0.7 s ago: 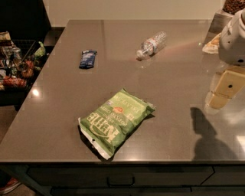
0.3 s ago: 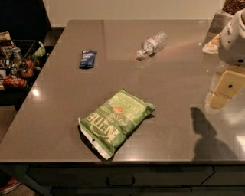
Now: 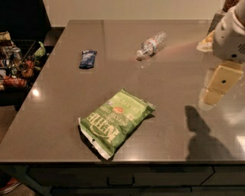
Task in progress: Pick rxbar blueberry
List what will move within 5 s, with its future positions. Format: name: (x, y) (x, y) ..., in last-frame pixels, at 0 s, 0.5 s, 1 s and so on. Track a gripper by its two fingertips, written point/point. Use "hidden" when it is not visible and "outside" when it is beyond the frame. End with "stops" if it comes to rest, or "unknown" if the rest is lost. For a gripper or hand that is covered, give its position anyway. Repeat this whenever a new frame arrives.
robot gripper: (204, 107)/(198, 48) (173, 96)/(173, 43) (144, 87)/(153, 42) (118, 77)/(137, 43) (91, 68)/(120, 44) (76, 66)/(113, 45) (70, 68)/(106, 49) (67, 70)/(101, 51) (72, 69)/(98, 55) (78, 68)/(95, 58) (82, 64)/(96, 56)

